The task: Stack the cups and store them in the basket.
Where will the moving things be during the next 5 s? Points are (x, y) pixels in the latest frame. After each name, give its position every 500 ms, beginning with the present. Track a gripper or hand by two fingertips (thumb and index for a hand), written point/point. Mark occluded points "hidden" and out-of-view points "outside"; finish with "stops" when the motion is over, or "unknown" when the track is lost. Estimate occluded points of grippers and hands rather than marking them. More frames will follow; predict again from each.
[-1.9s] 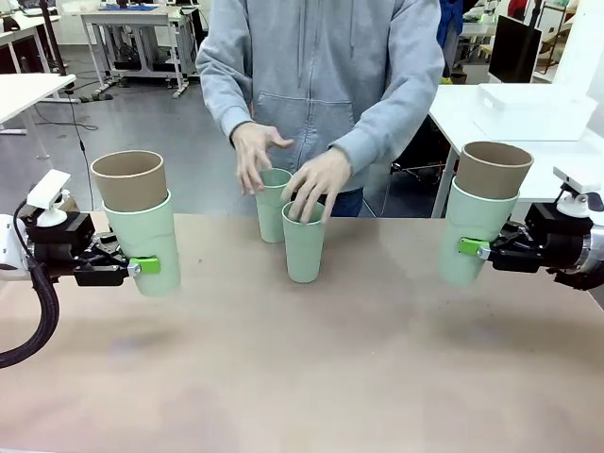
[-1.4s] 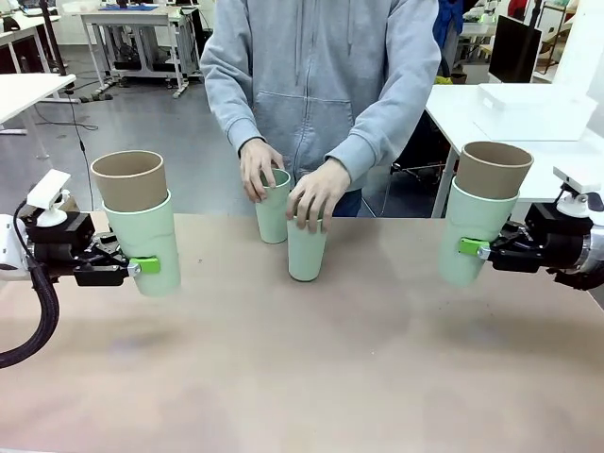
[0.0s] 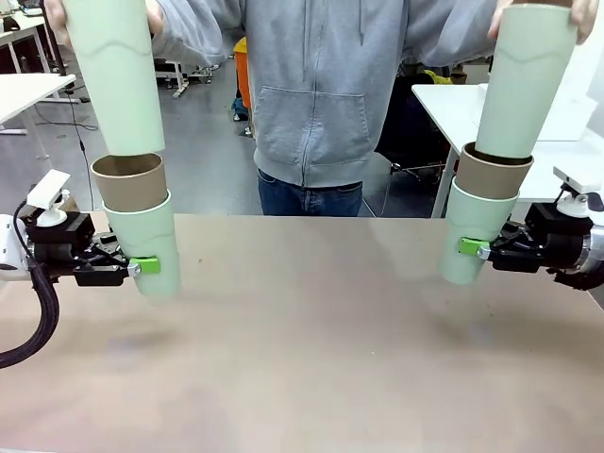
green cup: (117, 68) (122, 110) (126, 152) (129, 177) stops
green cup: (523, 80) (512, 113) (501, 146) (494, 165) stops
hand on the left: (157, 32)/(69, 45) (163, 46)/(87, 66) (170, 60)/(104, 86) (186, 90)/(136, 116) (217, 147)/(188, 161) (247, 203)/(241, 206) (249, 208)/(242, 211) (252, 211)/(245, 215) (263, 211)/(256, 214) (273, 210)/(267, 214) (293, 207)/(288, 211)
hand on the right: (492, 38)/(577, 41) (484, 51)/(544, 58) (477, 64)/(512, 75) (455, 94)/(472, 106) (409, 150)/(421, 157) (363, 207)/(370, 209) (365, 209)/(371, 211) (366, 208)/(372, 211) (366, 196)/(371, 198) (365, 183)/(370, 186) (368, 170)/(372, 173)

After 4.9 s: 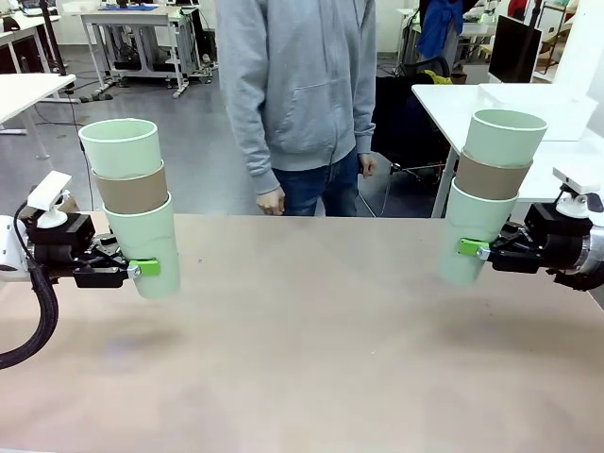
white plastic basket: (534, 111) (534, 111) (534, 111) (534, 111) (534, 111) (534, 111) (534, 111) (534, 111) (513, 109) (490, 92) (472, 79)
hand on the left: (281, 210)/(276, 213) (343, 197)/(336, 201) (383, 177)/(377, 181) (405, 174)/(399, 179) (402, 177)/(395, 182) (481, 123)/(481, 131) (572, 69)/(578, 69) (559, 97)/(596, 98) (568, 106)/(575, 109) (531, 83)/(532, 91) (501, 65)/(498, 76)
hand on the right: (365, 174)/(369, 176) (381, 158)/(385, 160) outside outside outside outside (473, 83)/(482, 98) (488, 71)/(490, 101) (479, 75)/(469, 91) (467, 58)/(459, 72) (458, 45)/(451, 56)

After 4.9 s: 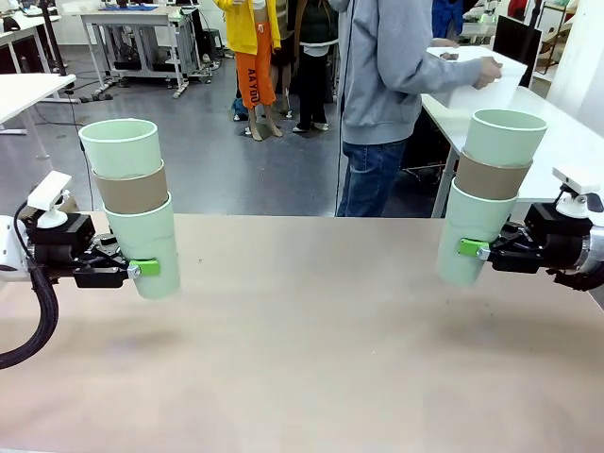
white plastic basket: (472, 79) (470, 78) (469, 76) (467, 76) (458, 87) (425, 107) (368, 128) (342, 144) (332, 169) (323, 196) (320, 225)
hand on the left: (501, 65)/(498, 76) (499, 64)/(496, 75) (496, 63)/(493, 74) (491, 63)/(489, 75) (462, 70)/(461, 82) (395, 88)/(396, 102) (303, 111)/(304, 125) (264, 119)/(268, 130) (246, 139)/(254, 149) (229, 161)/(240, 170) (215, 192)/(226, 198)
hand on the right: (458, 45)/(451, 57) (458, 44)/(451, 55) (458, 42)/(450, 54) (466, 43)/(455, 54) (479, 53)/(467, 64) (468, 70)/(455, 82) (429, 92)/(419, 104) (414, 111)/(405, 122) (414, 138)/(405, 148) (415, 165)/(405, 173) (418, 192)/(406, 198)

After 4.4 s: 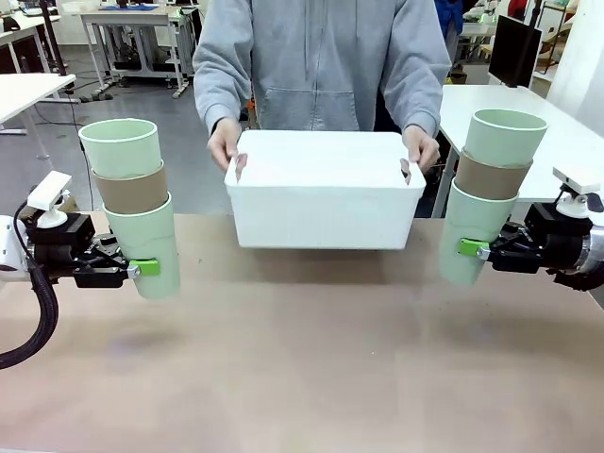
green cup: (474, 232) (474, 232) (474, 232) (474, 232) (474, 232) (474, 232) (474, 232) (472, 216) (469, 175) (417, 194) (364, 213)
brown cup: (484, 198) (484, 198) (484, 198) (484, 198) (484, 198) (484, 198) (484, 198) (481, 180) (472, 135) (404, 165) (336, 195)
green cup: (494, 165) (494, 165) (494, 165) (494, 165) (494, 165) (494, 165) (494, 165) (489, 144) (475, 92) (392, 134) (310, 177)
white plastic basket: (324, 190) (320, 219) (318, 229) (322, 230) (316, 223) (316, 230) stops
hand on the left: (232, 155)/(243, 164) (218, 186)/(229, 193) (212, 196)/(225, 201) (218, 197)/(229, 203) (214, 191)/(225, 197) (214, 193)/(226, 198) (223, 177)/(231, 182) (229, 168)/(234, 173) (231, 170)/(234, 177) stops
hand on the right: (414, 160)/(405, 168) (417, 186)/(406, 193) (416, 196)/(405, 201) (418, 198)/(408, 204) (414, 191)/(403, 197) (415, 204)/(404, 208) (417, 226)/(402, 226) (418, 240)/(401, 238) (421, 242)/(403, 243) (422, 240)/(405, 246) (424, 238)/(408, 249)
robot's right gripper: (445, 222)/(455, 243) (445, 222)/(455, 243) (445, 222)/(455, 243) (445, 222)/(455, 243) (445, 222)/(455, 243) (445, 222)/(455, 243) (445, 222)/(455, 243) (452, 208)/(462, 230) (442, 165)/(447, 187) (386, 183)/(383, 211) (354, 211)/(349, 240)

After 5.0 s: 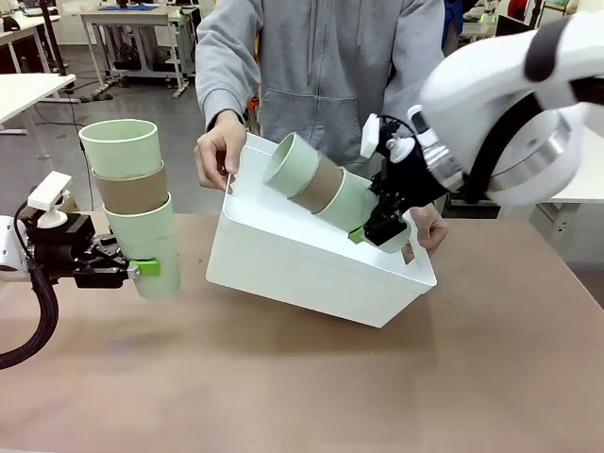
green cup: (364, 213) (356, 227) (348, 241) (348, 249) (360, 266) (359, 272) (355, 271) (355, 258) (354, 254) (356, 246) hidden
brown cup: (336, 195) (327, 211) (319, 227) (319, 237) (333, 253) (333, 260) (329, 261) (328, 253) (327, 250) (328, 246) (318, 247)
green cup: (310, 177) (300, 196) (291, 215) (293, 227) (306, 243) (306, 249) (302, 251) (300, 248) (299, 246) (301, 247) (292, 252)
white plastic basket: (317, 234) (319, 233) (321, 231) (322, 230) (321, 233) (319, 231) (317, 227) (318, 222) (317, 220) (321, 217) (323, 215)
hand on the left: (232, 172)/(232, 181) (235, 170)/(234, 180) (237, 169)/(236, 179) (241, 167)/(240, 178) (239, 176)/(238, 184) (233, 176)/(232, 185) (225, 176)/(225, 185) (213, 184)/(220, 191) (209, 185)/(218, 191) (209, 192)/(220, 199) (210, 203)/(223, 210)
hand on the right: (424, 238)/(408, 249) (425, 239)/(409, 246) (427, 240)/(410, 243) (430, 239)/(413, 242) (426, 245)/(409, 244) (425, 240)/(409, 239) (425, 229)/(411, 229) (428, 202)/(415, 205) (427, 195)/(414, 199) (427, 178)/(416, 184) (425, 161)/(417, 169)
robot's right gripper: (354, 211)/(349, 240) (340, 237)/(334, 266) (334, 249)/(328, 278) (338, 251)/(331, 282) (342, 243)/(334, 274) (375, 183)/(369, 208) (477, 144)/(486, 163) (545, 145)/(568, 165) stops

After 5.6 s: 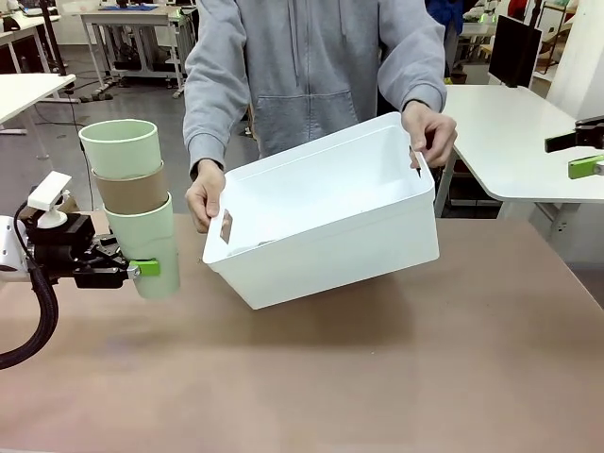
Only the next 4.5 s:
green cup: (145, 245) (141, 224) (169, 190) (220, 162) (257, 170) (270, 182) (283, 200) (292, 215) (298, 220) (288, 232)
brown cup: (137, 211) (135, 191) (175, 154) (243, 132) (290, 149) (302, 166) (312, 187) (321, 204) (327, 210) (315, 225)
green cup: (129, 177) (129, 155) (181, 116) (267, 100) (320, 129) (329, 151) (338, 175) (345, 195) (351, 202) (340, 218)
brown cup: (295, 253) (295, 255) (293, 257) (290, 260) (289, 260) (288, 262) (288, 262) hidden hidden hidden
white plastic basket: (323, 213) (324, 215) (321, 217) (318, 220) (319, 222) (317, 224) (318, 225) (323, 224) (329, 224) (330, 228)
hand on the right: (419, 148)/(414, 159) (420, 152)/(416, 162) (420, 155)/(415, 166) (420, 158)/(414, 169) (422, 160)/(415, 172) (420, 164)/(414, 175) (421, 166)/(415, 176) (426, 165)/(419, 175) (431, 167)/(424, 176) (432, 176)/(425, 184)
robot's left gripper: (160, 268)/(172, 240) (159, 264)/(170, 236) (173, 206)/(175, 181) (240, 189)/(230, 159) (266, 197)/(256, 167) (274, 206)/(265, 180) (287, 228)/(279, 202) (297, 243)/(289, 216) (301, 247)/(293, 217) (306, 238)/(298, 206)

